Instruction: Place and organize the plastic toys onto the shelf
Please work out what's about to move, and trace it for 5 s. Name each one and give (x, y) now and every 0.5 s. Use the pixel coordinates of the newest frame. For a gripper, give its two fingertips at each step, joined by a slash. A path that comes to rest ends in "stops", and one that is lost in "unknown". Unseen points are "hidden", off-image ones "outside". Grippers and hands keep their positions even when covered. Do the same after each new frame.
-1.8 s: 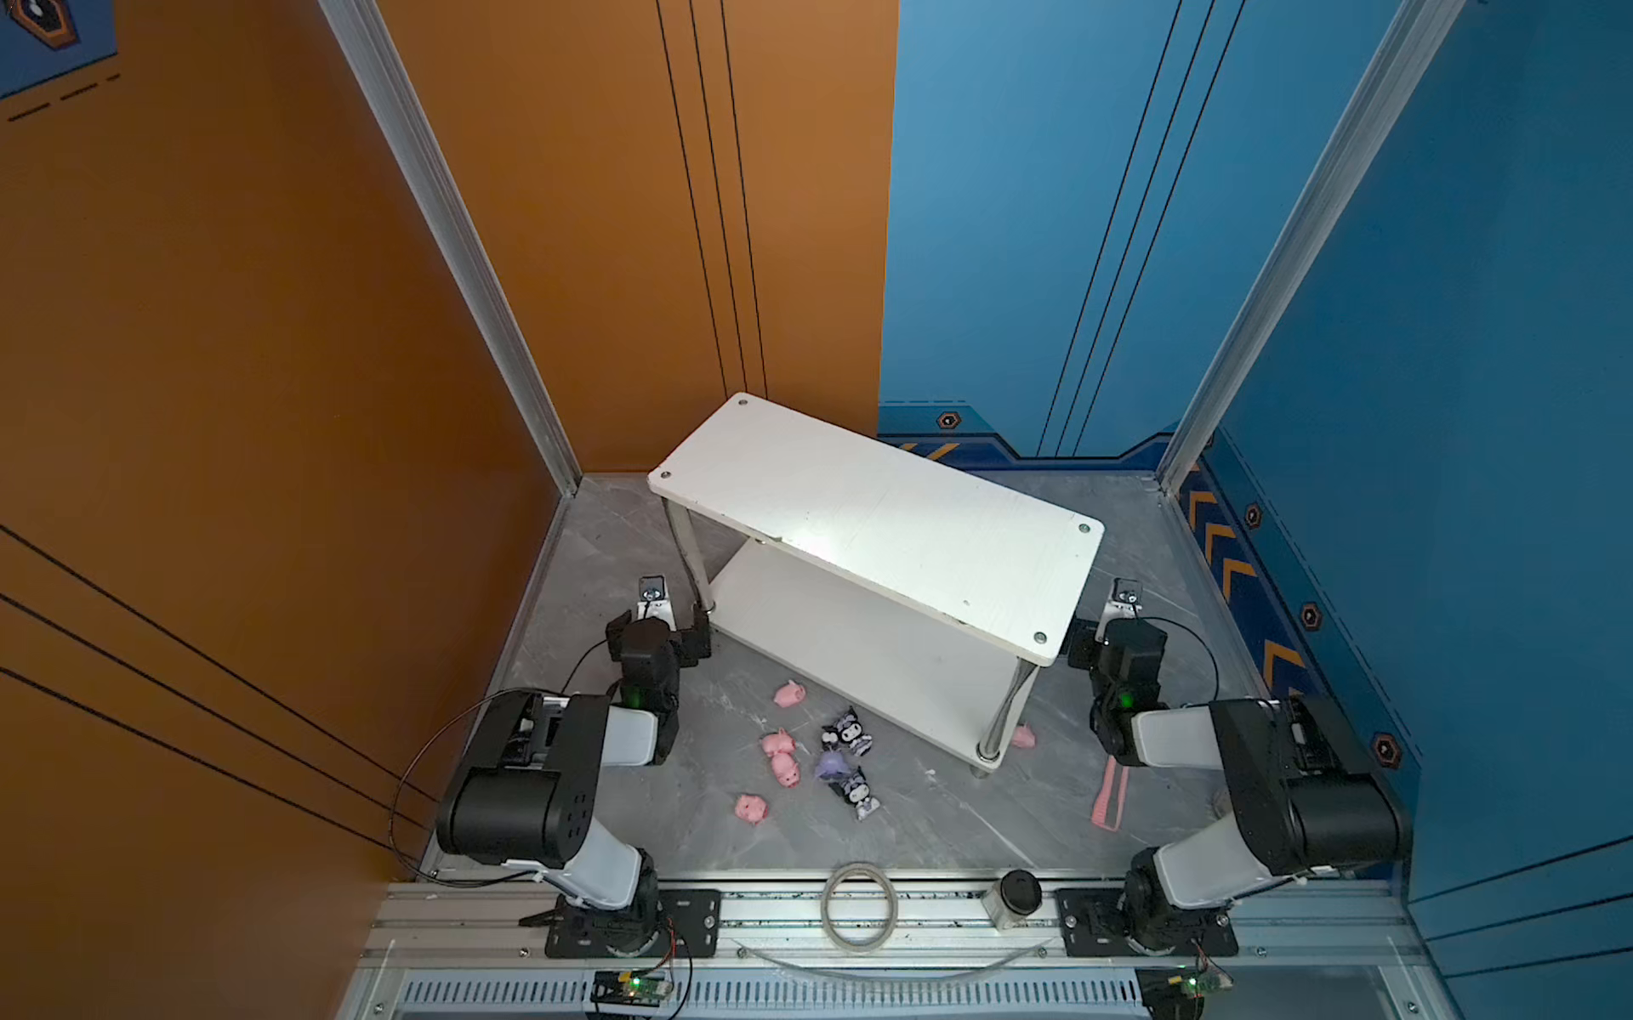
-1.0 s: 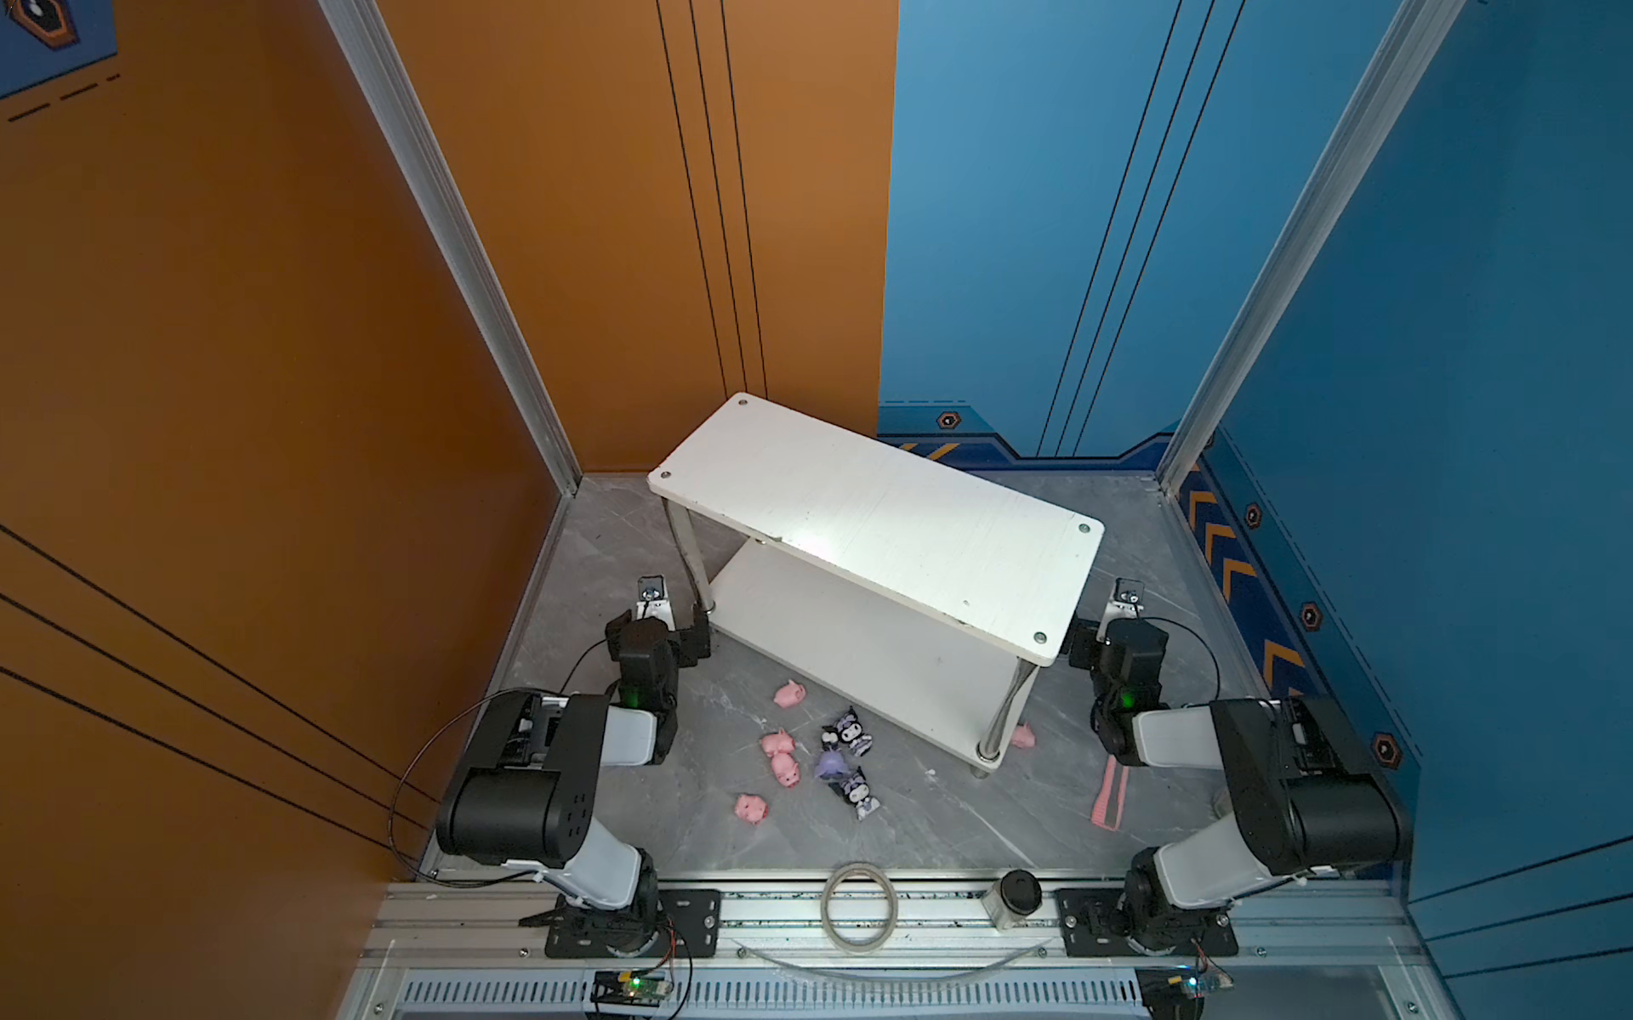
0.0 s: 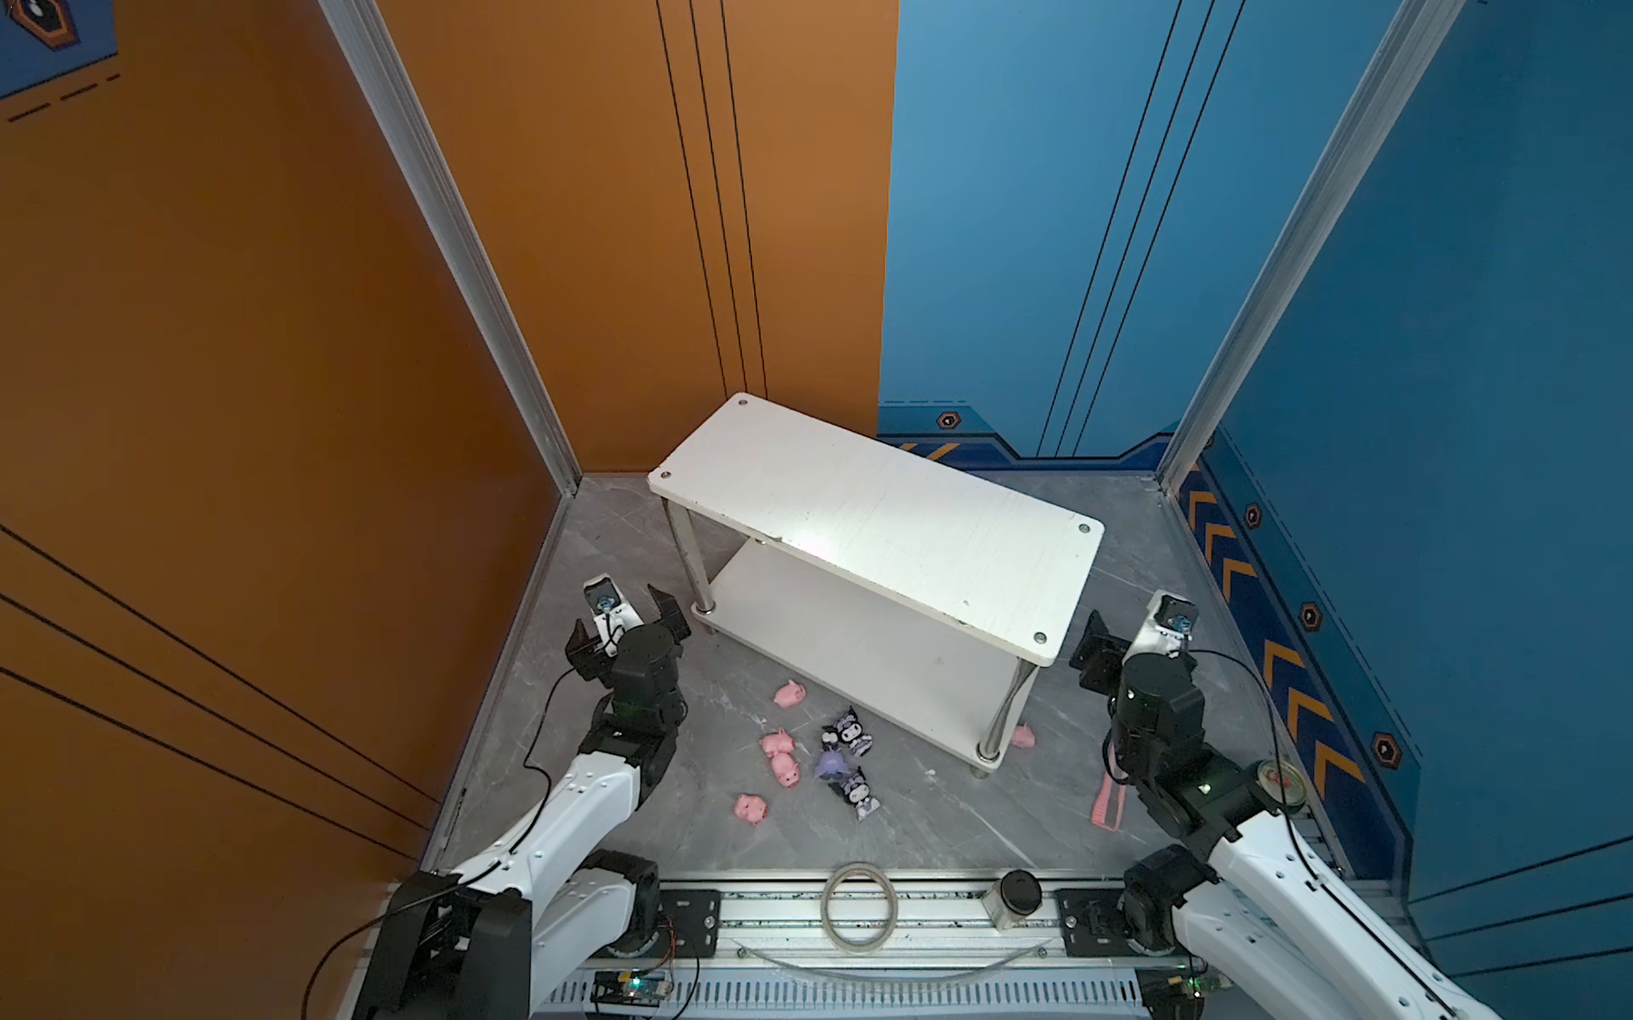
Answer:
white two-tier shelf: (873, 571) (873, 564) (873, 558) (870, 530) (876, 518) (880, 510) (880, 510) (880, 510) (880, 484) stops
robot's left gripper: (583, 621)/(649, 589) (622, 606)/(669, 587) (651, 582)/(695, 568) (680, 563)/(726, 552) (691, 563)/(739, 555) (694, 565)/(740, 559) (679, 567)/(734, 562) (678, 571)/(739, 565) (699, 539)/(755, 536) (710, 532)/(771, 530) (691, 549)/(756, 547)
robot's right gripper: (1092, 616)/(1150, 634) (1053, 650)/(1054, 650) (1057, 587)/(1060, 588) (1049, 523)/(1054, 525) (1046, 467)/(1050, 469) (1105, 513)/(1118, 520) (1050, 629)/(1097, 633) (1008, 598)/(1050, 595) (1007, 555)/(1044, 554) (1015, 534)/(1051, 535) (1019, 572)/(1066, 574)

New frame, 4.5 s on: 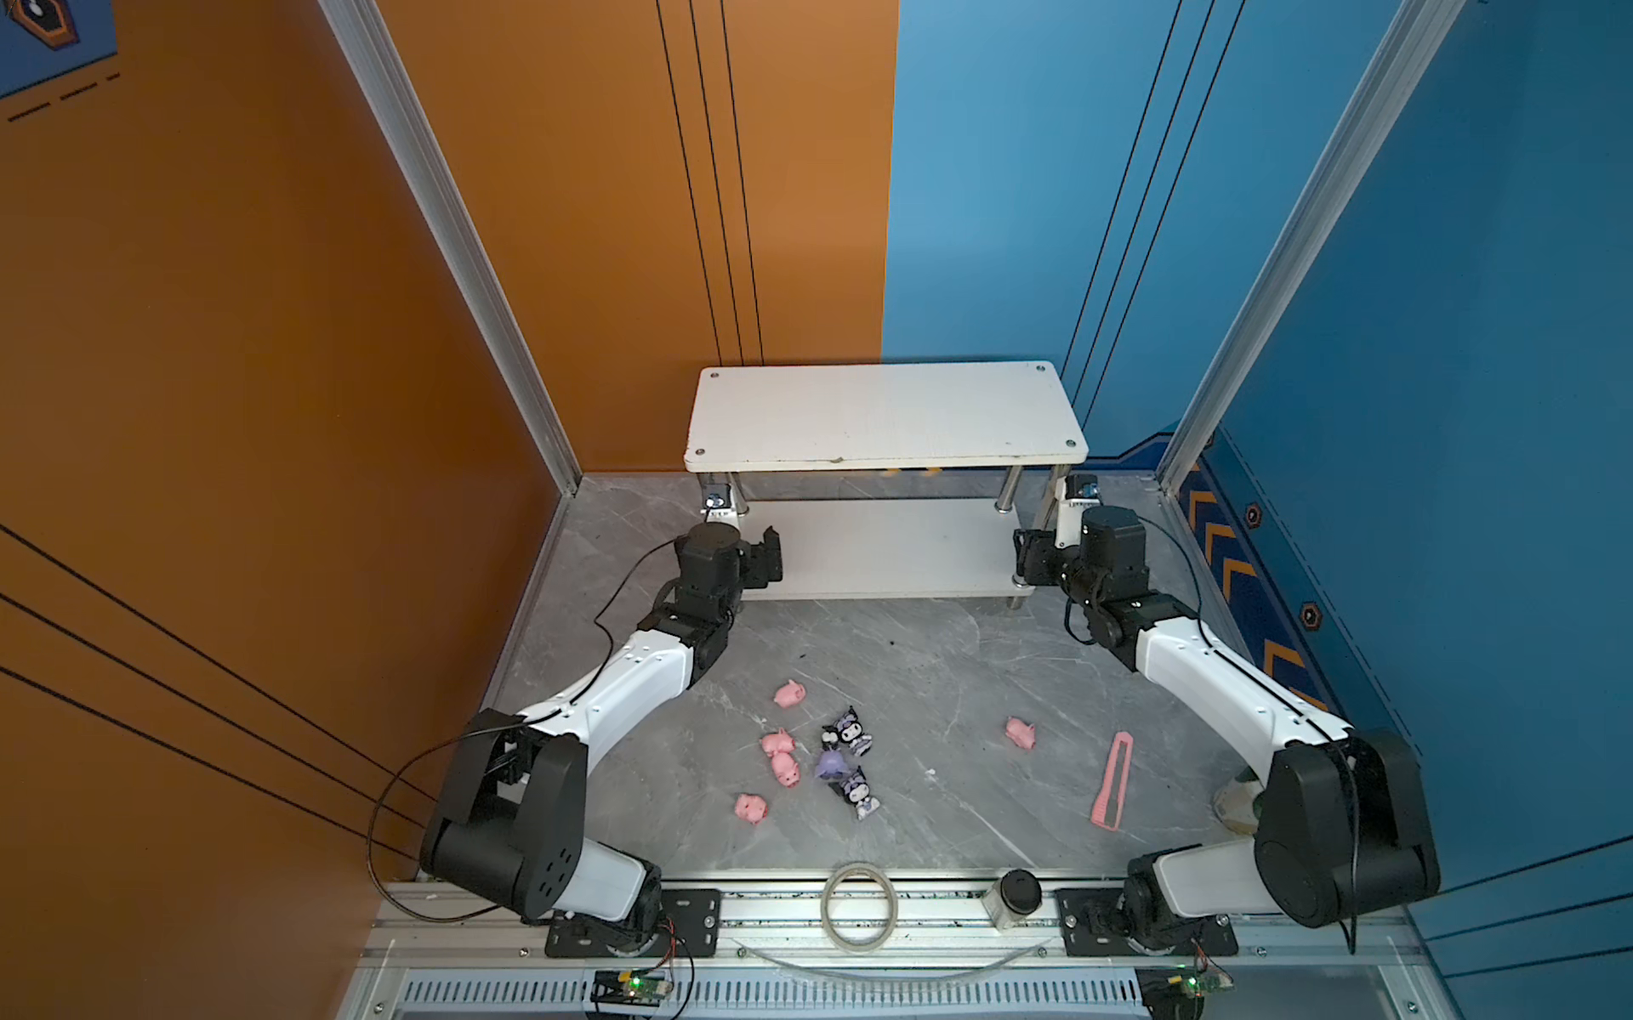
black and white toy figure: (847, 732) (847, 732) (847, 732) (847, 732) (848, 734) (849, 736) (853, 735) (856, 734) hidden hidden (962, 666)
robot's left gripper: (710, 532)/(771, 530) (691, 549)/(756, 547) (676, 629)/(729, 623) (677, 650)/(736, 642) (669, 654)/(729, 644) (686, 641)/(744, 633) (687, 639)/(745, 630) (687, 639)/(745, 630) (687, 639)/(745, 630) (746, 616)/(800, 624) (833, 623)/(882, 652)
robot's right gripper: (1015, 534)/(1051, 535) (1019, 572)/(1066, 574) (936, 704)/(940, 702) (825, 715)/(863, 685) (834, 721)/(869, 692) (835, 740)/(864, 713) (834, 731)/(859, 709) (833, 734)/(859, 711) (839, 719)/(862, 700) (880, 598)/(900, 591) (916, 591)/(923, 590)

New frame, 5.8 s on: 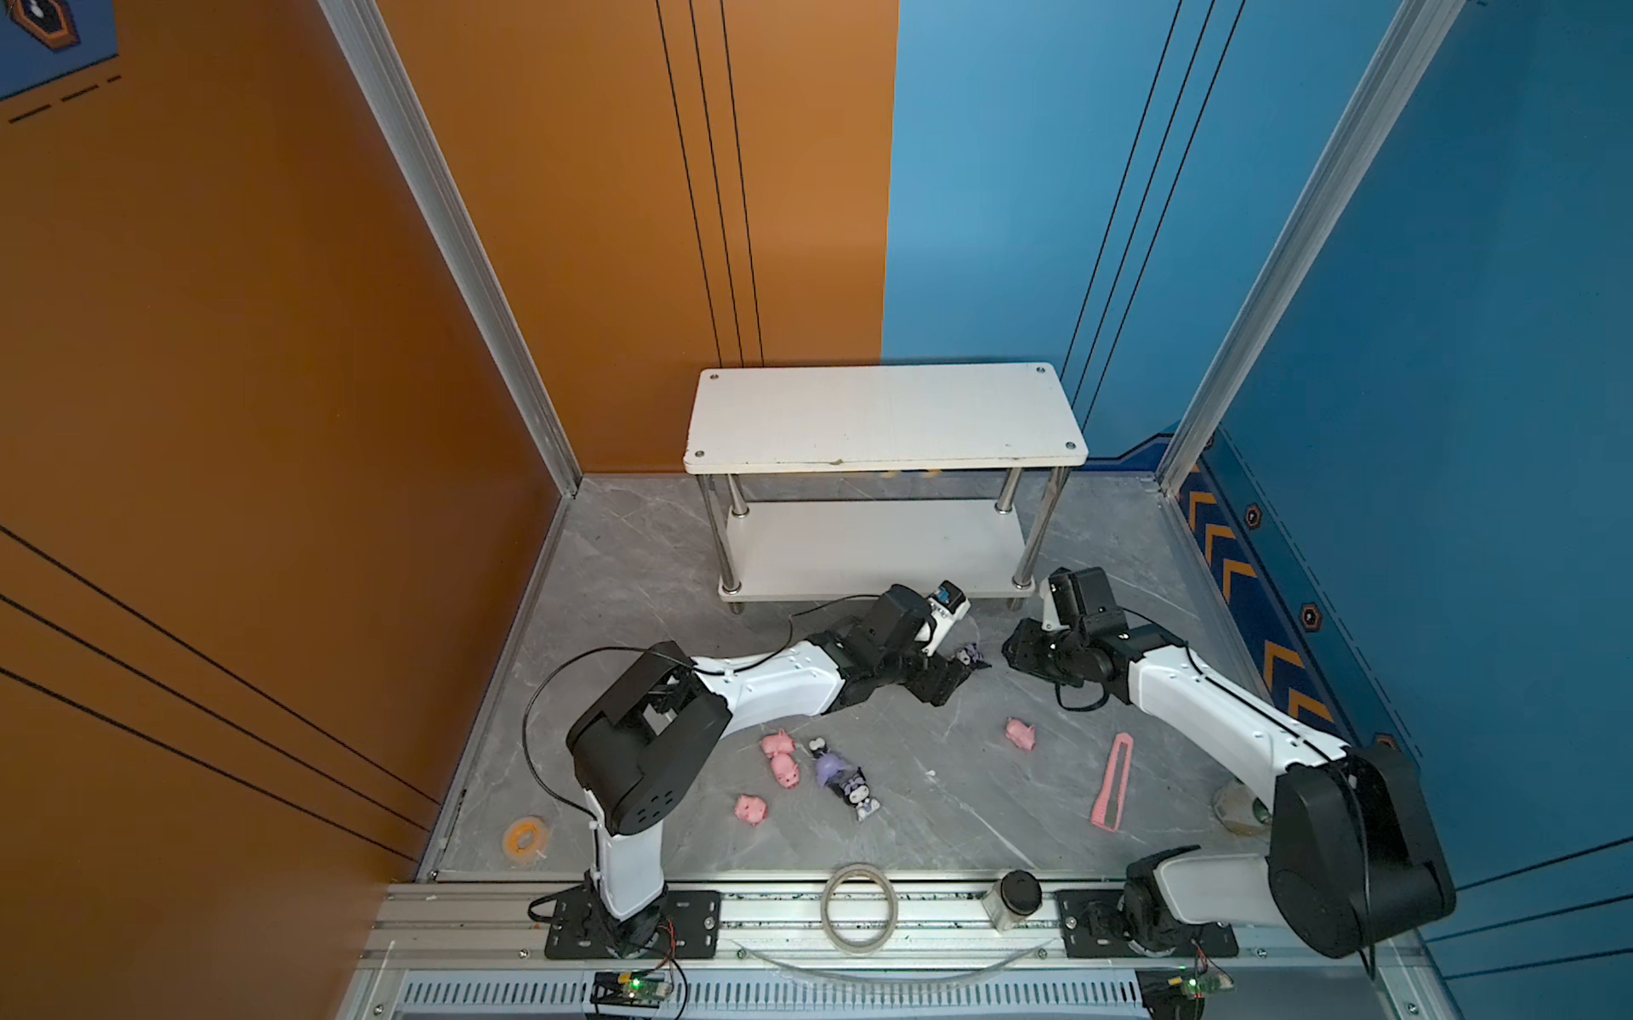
black and white toy figure: (967, 658) (966, 655) (962, 655) (957, 658) (980, 653) (985, 653) (980, 650) (958, 641) (930, 629) (905, 620) (895, 621)
robot's left gripper: (934, 643)/(970, 673) (948, 648)/(974, 674) (949, 654)/(961, 666) (942, 661)/(955, 674) (954, 664)/(967, 679) (954, 657)/(968, 671) (956, 655)/(970, 669) (938, 619)/(982, 656) (930, 634)/(955, 661) (912, 649)/(920, 658) (890, 632)/(898, 640)
robot's right gripper: (1003, 649)/(1023, 656) (1026, 635)/(1051, 644) (1032, 642)/(1058, 652) (1004, 648)/(1028, 661) (968, 643)/(987, 659) (956, 643)/(979, 664) (957, 637)/(967, 648) (951, 614)/(961, 620) (922, 606)/(928, 602) (869, 625)/(871, 615) (860, 625)/(867, 600)

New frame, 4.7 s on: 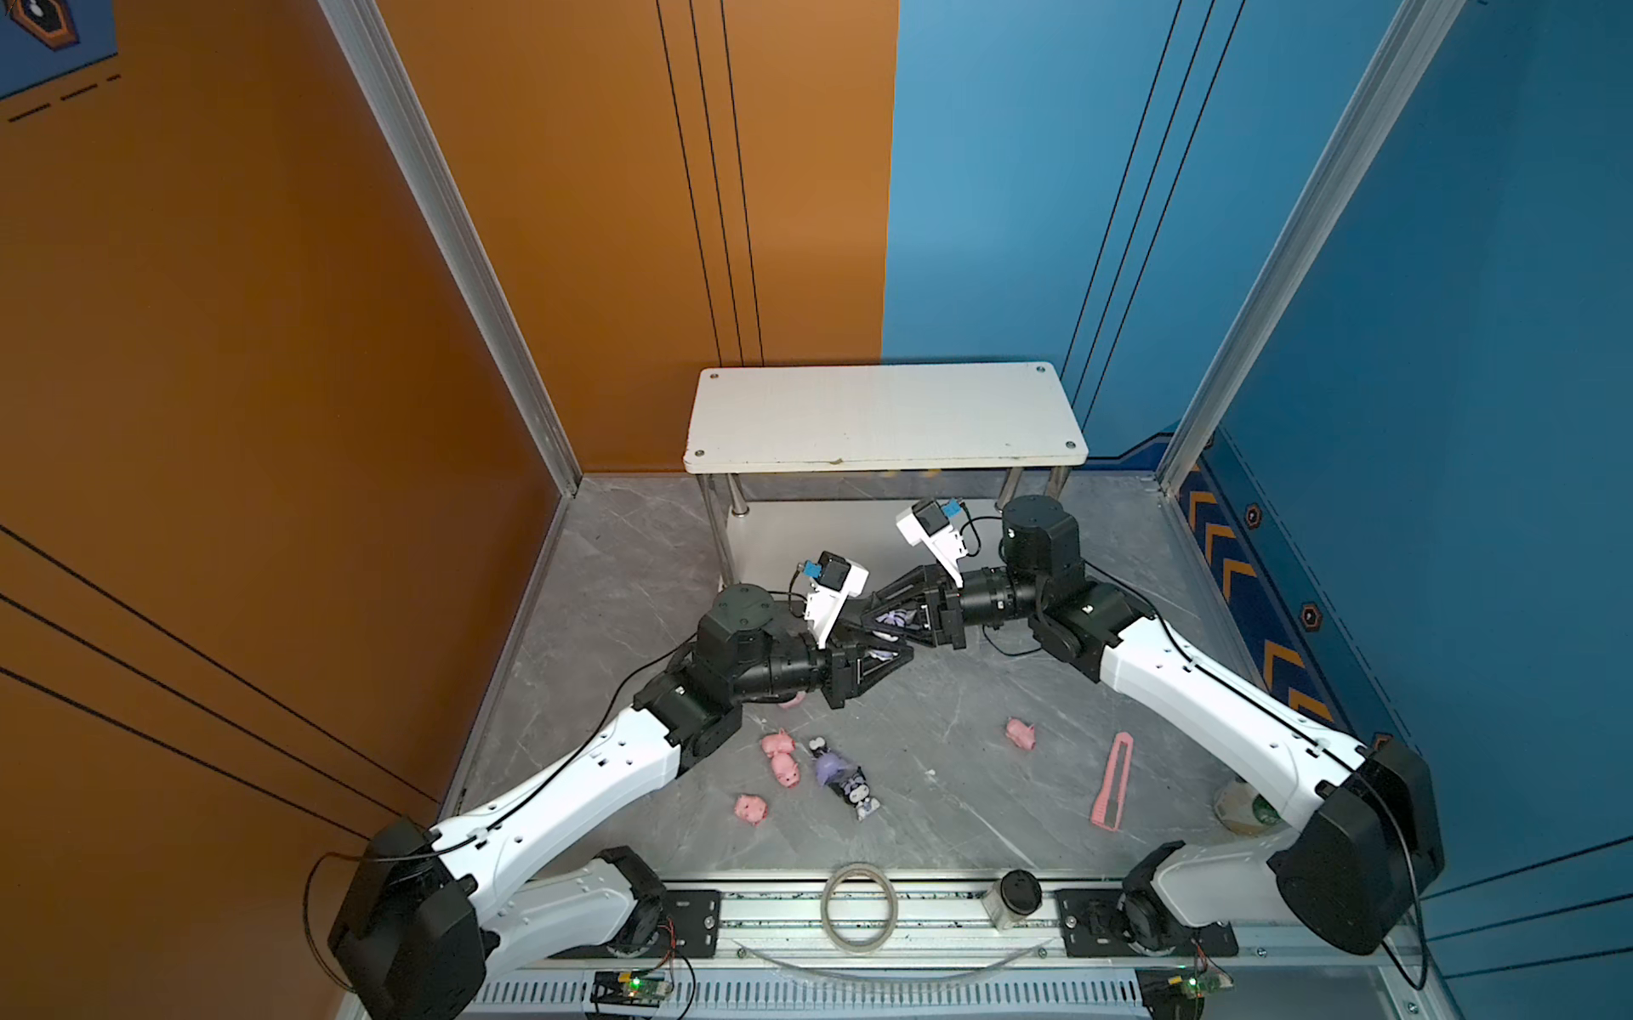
robot's left gripper: (906, 647)/(912, 654) (884, 618)/(894, 628) (884, 611)/(895, 621) (879, 613)/(890, 623) (861, 598)/(903, 632) (771, 595)/(831, 622) (736, 596)/(798, 614) stops
robot's right gripper: (862, 621)/(863, 610) (865, 614)/(884, 596) (867, 617)/(904, 602) (853, 603)/(873, 598) (850, 598)/(866, 593) (893, 583)/(913, 575) (929, 559)/(951, 553) (940, 547)/(962, 542) (954, 550)/(976, 546) (950, 551)/(979, 547) (945, 559)/(983, 553)

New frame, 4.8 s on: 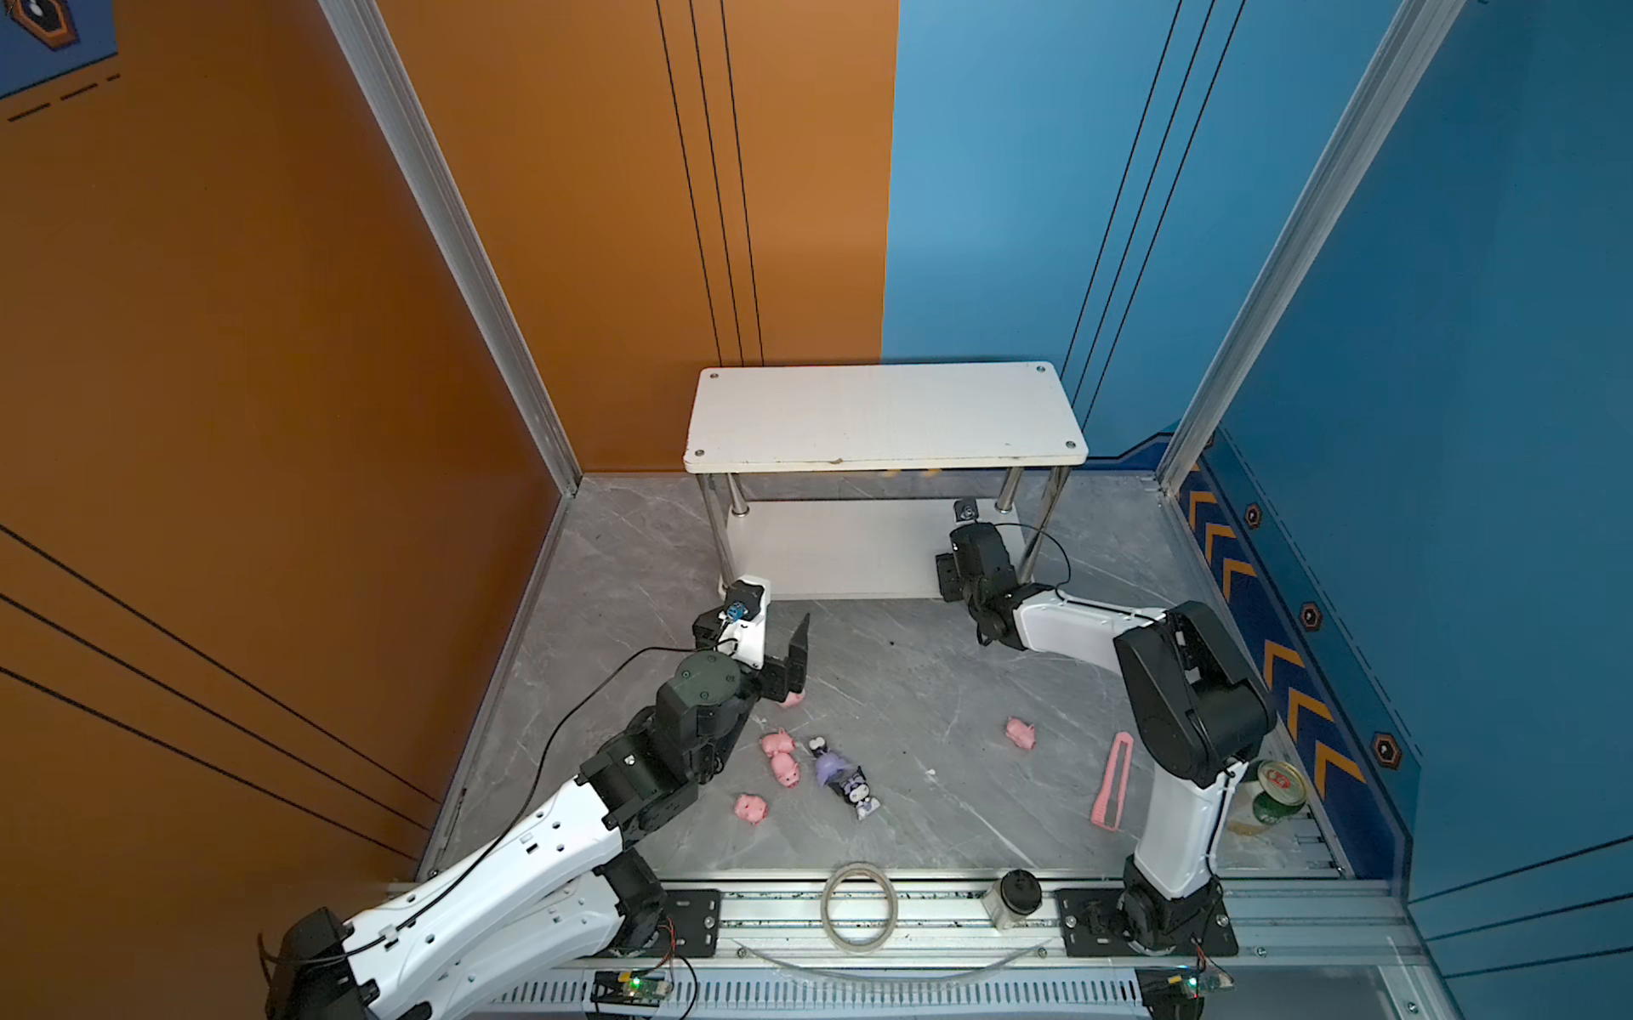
black and white toy figure: hidden hidden hidden (952, 555) (937, 611) (921, 681) (911, 719) stops
robot's left gripper: (744, 599)/(806, 617) (743, 599)/(805, 617) (744, 601)/(810, 621) (753, 602)/(817, 626) (770, 611)/(830, 640) (778, 619)/(834, 647) (777, 619)/(835, 646) (771, 619)/(829, 645) stops
robot's right gripper: (948, 559)/(984, 553) (935, 564)/(976, 556) (948, 562)/(965, 560) (938, 555)/(954, 553) (910, 626)/(923, 622) (904, 696)/(919, 689) (892, 736)/(919, 721) (880, 723)/(916, 698) (886, 729)/(912, 700) stops

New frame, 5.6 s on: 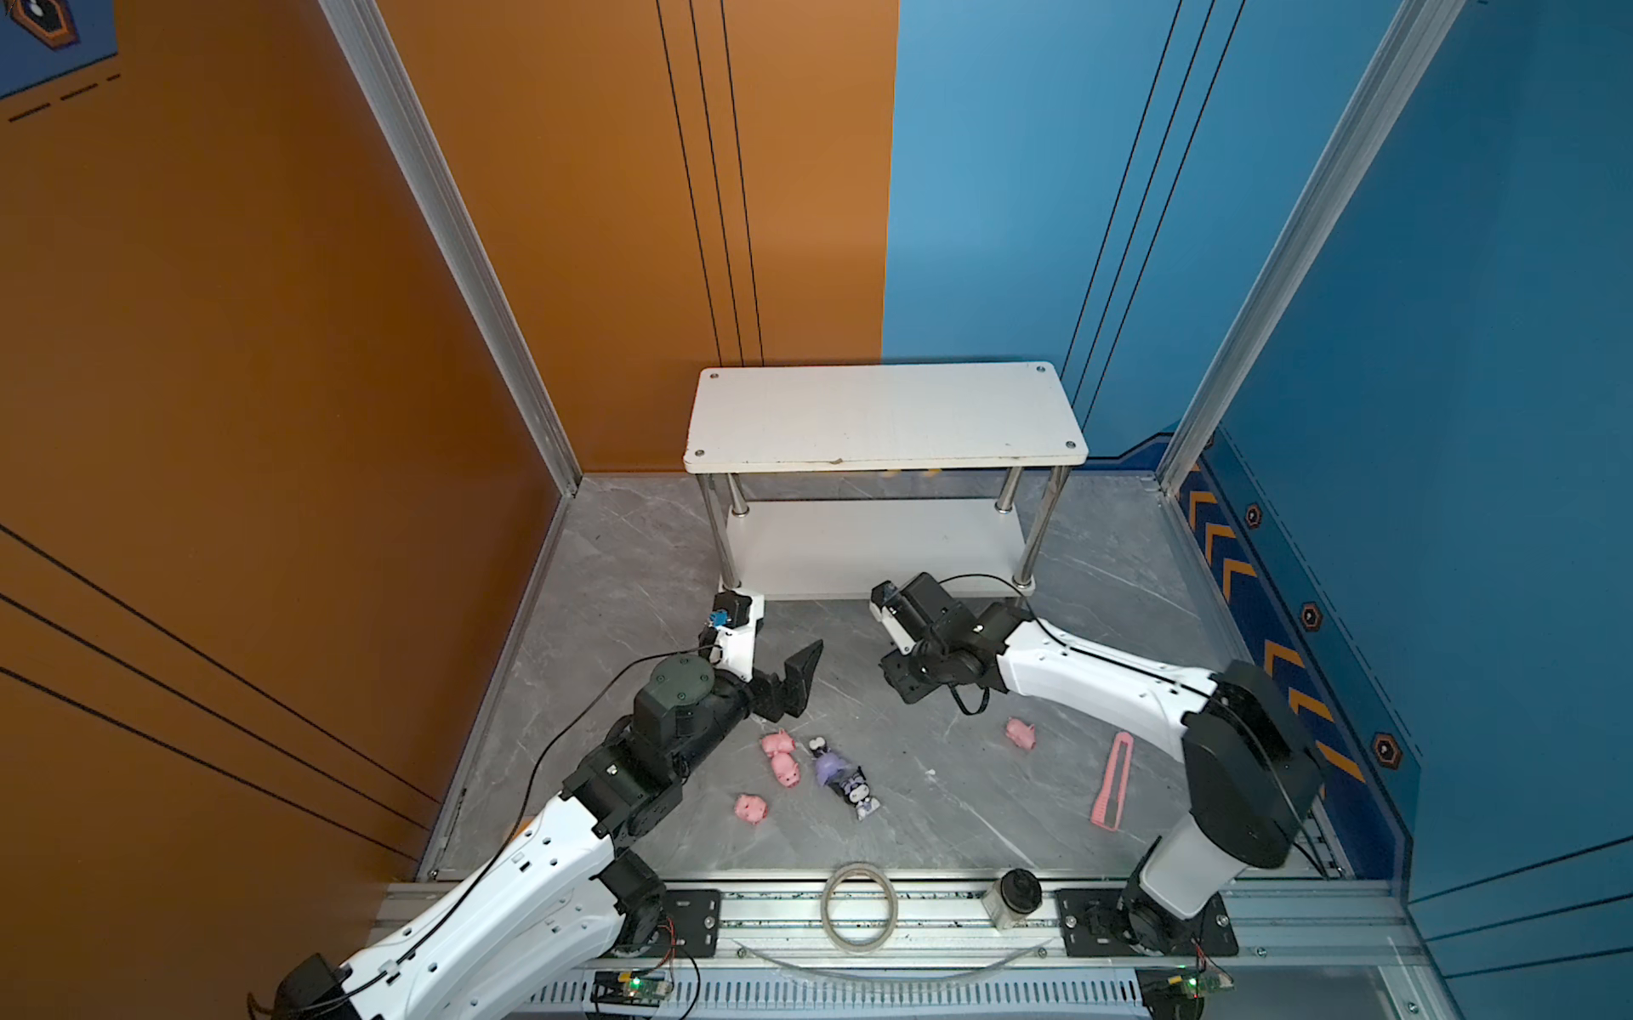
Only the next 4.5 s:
robot's left gripper: (763, 621)/(819, 644) (809, 625)/(861, 660) (877, 603)/(916, 633) (905, 601)/(921, 614) (904, 587)/(925, 603) (905, 589)/(915, 598) (913, 596)/(923, 607) (919, 609)/(929, 621) (916, 604)/(932, 624) (856, 599)/(900, 644)
robot's right gripper: (890, 678)/(913, 663) (895, 592)/(916, 595) (890, 584)/(905, 592) (891, 576)/(904, 584) (888, 575)/(901, 582) (892, 581)/(914, 587) (896, 579)/(929, 581) (887, 592)/(923, 595) (896, 589)/(917, 591) (914, 581)/(941, 576)

